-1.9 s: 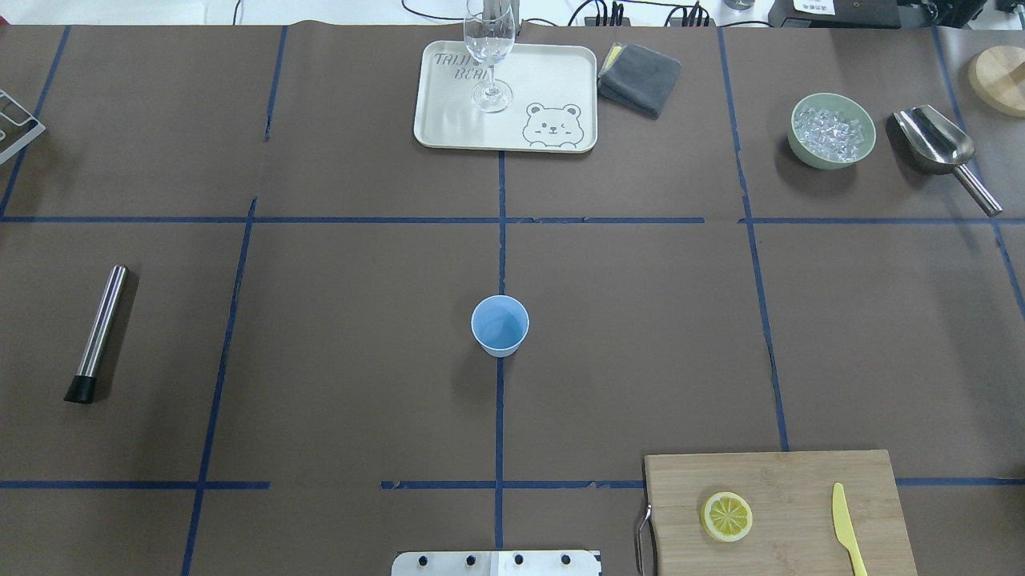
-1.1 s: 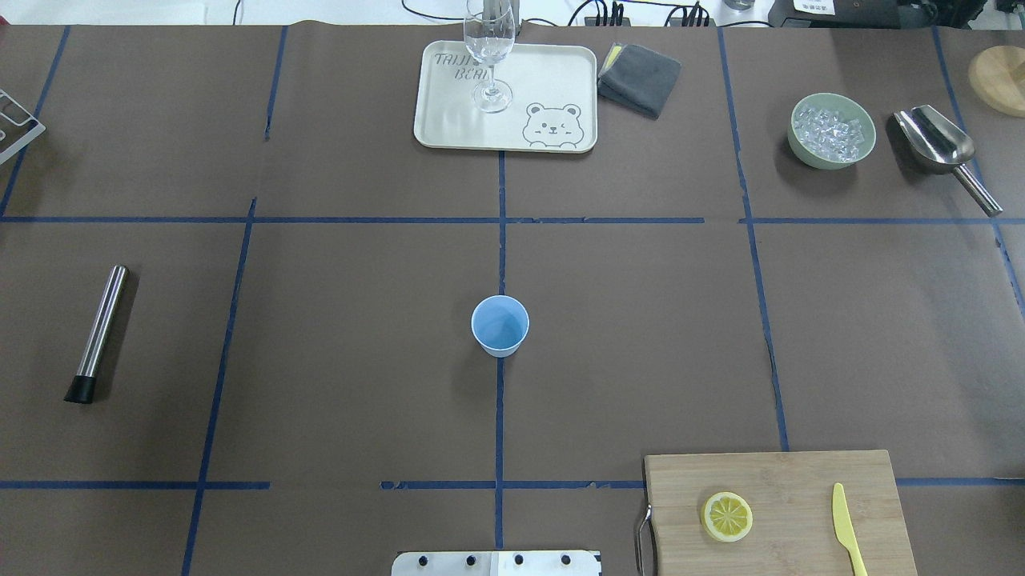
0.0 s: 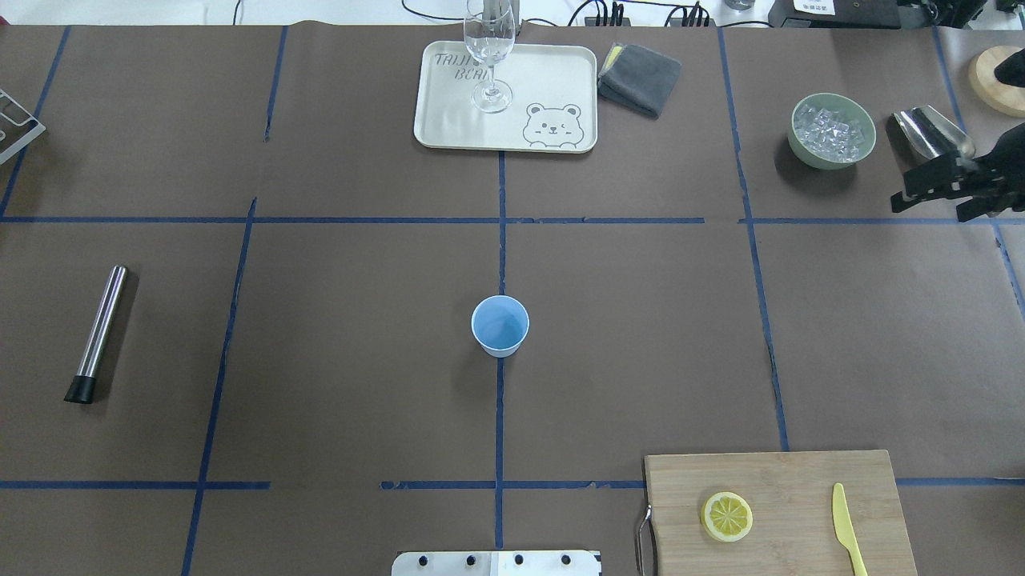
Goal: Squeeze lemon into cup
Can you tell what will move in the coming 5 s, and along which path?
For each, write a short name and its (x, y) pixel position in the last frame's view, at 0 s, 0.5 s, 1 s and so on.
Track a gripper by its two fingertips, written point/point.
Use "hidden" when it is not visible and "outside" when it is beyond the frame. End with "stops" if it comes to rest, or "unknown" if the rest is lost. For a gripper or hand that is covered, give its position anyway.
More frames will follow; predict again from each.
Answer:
robot's left gripper: outside outside/(27, 177) (5, 185)/(63, 198) (15, 189)/(73, 200) (22, 193)/(79, 204) stops
robot's right gripper: (882, 216)/(940, 224) (764, 282)/(825, 296) (702, 380)/(764, 393) (687, 469)/(750, 476) (692, 504)/(756, 507) (691, 512)/(754, 514) (690, 511)/(753, 512) (690, 506)/(753, 508) (684, 513)/(747, 514) (666, 506)/(731, 506) (672, 504)/(736, 503)

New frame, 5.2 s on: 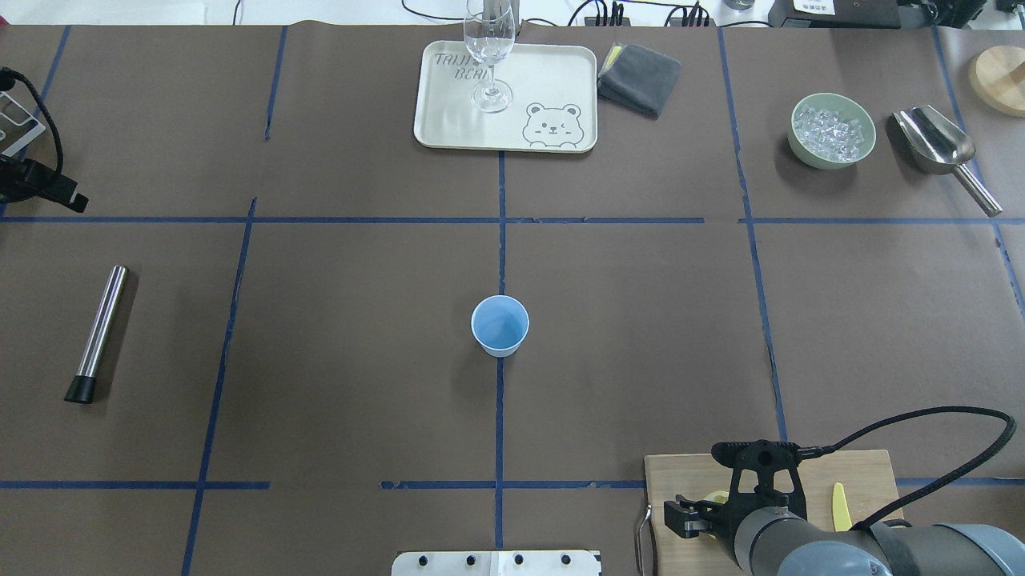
lemon slice: (725, 515) (727, 512) (726, 511) (726, 509) (720, 512) (715, 512) (714, 514) (717, 519) (720, 513) (717, 495) (698, 466)
lemon slice: (725, 517) (727, 512) (728, 509) (728, 505) (726, 505) (718, 498) (709, 482) (706, 473) (705, 468) (709, 482) (710, 485)
lemon slice: (724, 518) (724, 518) (722, 518) (720, 518) (712, 520) (708, 522) (703, 523) (691, 523) stops
robot's right gripper: (673, 504)/(738, 504) (677, 504)/(741, 503) (678, 503)/(743, 503) (679, 503)/(742, 503) (688, 501)/(726, 501) (689, 500)/(723, 500) (699, 496)/(715, 496) (704, 486)/(711, 486) (706, 477)/(713, 478) (698, 461)/(705, 462) (654, 398)/(661, 399)

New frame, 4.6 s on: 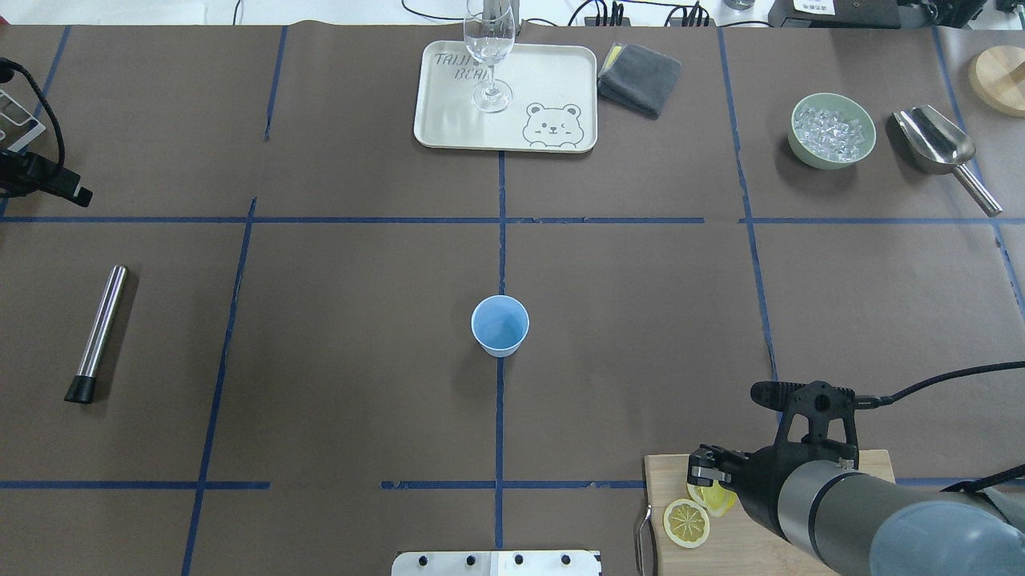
lemon slice: (716, 493) (696, 462) hidden hidden hidden (489, 311) (494, 326) stops
robot's left gripper: (28, 188)/(85, 199) (30, 186)/(87, 197) (30, 185)/(87, 197) (30, 186)/(87, 197) (30, 186)/(87, 197) (30, 186)/(87, 197) (30, 186)/(87, 197) (35, 187)/(92, 198) (56, 219)/(113, 226) (52, 258)/(109, 265) (70, 292)/(125, 299)
robot's right gripper: (696, 456)/(703, 457) (645, 387)/(652, 389) (566, 306)/(573, 308) (496, 268)/(502, 270) (492, 277)/(498, 279) (494, 286)/(500, 288) (476, 282)/(516, 293) (488, 281)/(552, 294) (618, 234)/(690, 235) (810, 158)/(884, 151) (937, 145)/(1006, 139)

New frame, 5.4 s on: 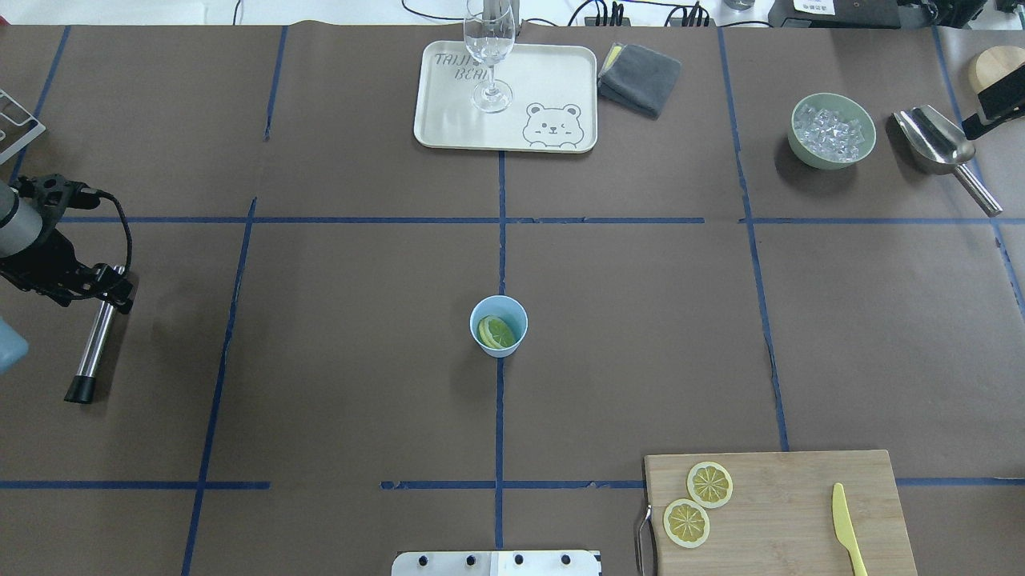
steel muddler with black tip: (98, 336) (98, 336) (98, 336) (96, 335) (90, 309) (80, 246) (114, 130) (198, 102) (293, 92) (366, 102) (428, 122)
robot's left gripper: (72, 300)/(127, 307) (70, 302)/(126, 309) (85, 307)/(121, 312) (91, 308)/(120, 312) (101, 303)/(118, 305) (78, 220)/(97, 224) (100, 96)/(123, 100) (196, 95)/(220, 96) (285, 72)/(308, 72) (359, 43)/(383, 47) (422, 113)/(446, 118)
robot's right gripper: (952, 145)/(1020, 140) (953, 144)/(1021, 139) (957, 140)/outside (964, 136)/outside (968, 134)/outside (972, 140)/outside (980, 159)/outside (984, 166)/outside (1000, 171)/outside outside outside

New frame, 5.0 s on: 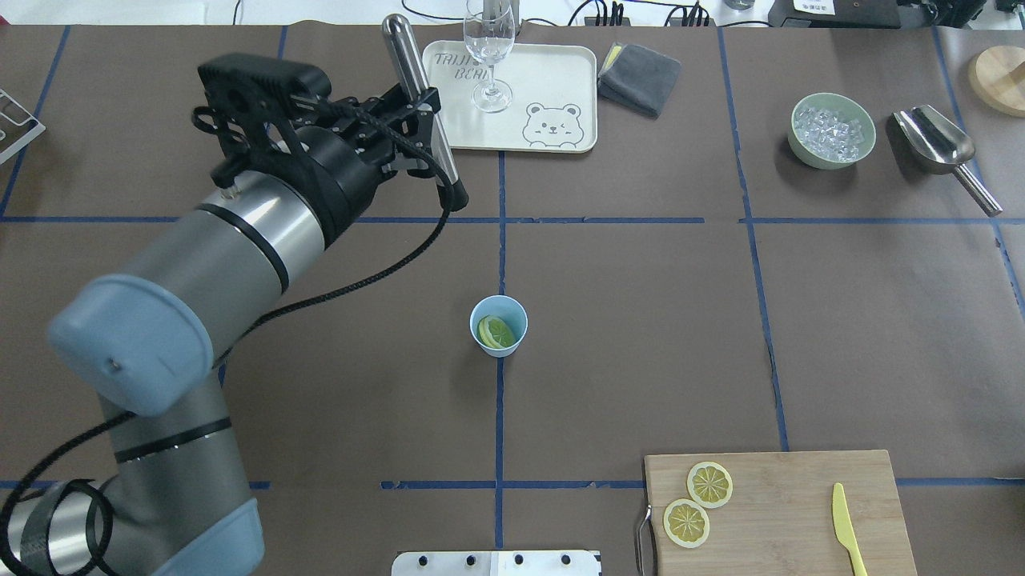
steel muddler with black tip: (426, 118) (454, 183) (481, 249) (495, 284) (495, 292) (495, 296) (496, 289) (499, 270) (483, 249) (412, 237) (331, 265)
robot's left gripper: (419, 108)/(443, 113) (466, 211)/(489, 219) (478, 250)/(500, 258) (486, 260)/(507, 267) (485, 266)/(505, 274) (484, 274)/(503, 282) (486, 280)/(505, 288) (492, 263)/(513, 271) (487, 210)/(511, 222) (402, 208)/(420, 224) (327, 242)/(343, 257)

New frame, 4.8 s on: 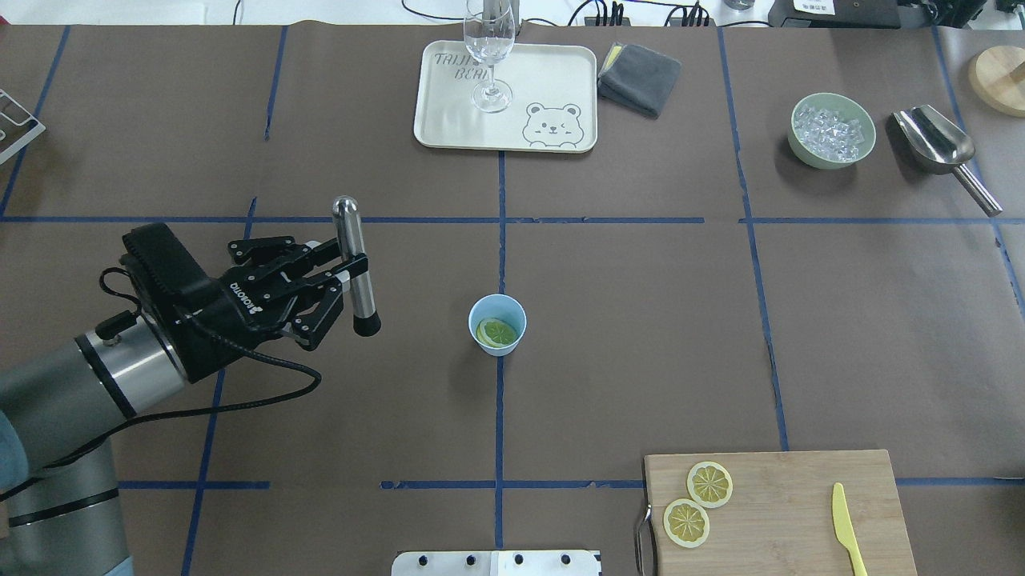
steel muddler with black tip: (357, 269) (279, 257) (224, 281) (172, 309) (129, 332) (144, 327) (160, 322) (171, 321) stops
robot's left gripper: (353, 238)/(369, 254) (279, 227)/(296, 241) (208, 254)/(225, 263) (146, 283)/(165, 287) (126, 304)/(145, 306) (144, 305)/(162, 305) (160, 296)/(178, 296) (170, 294)/(188, 294) (173, 298)/(192, 299) (151, 291)/(209, 294) (120, 229)/(183, 232)

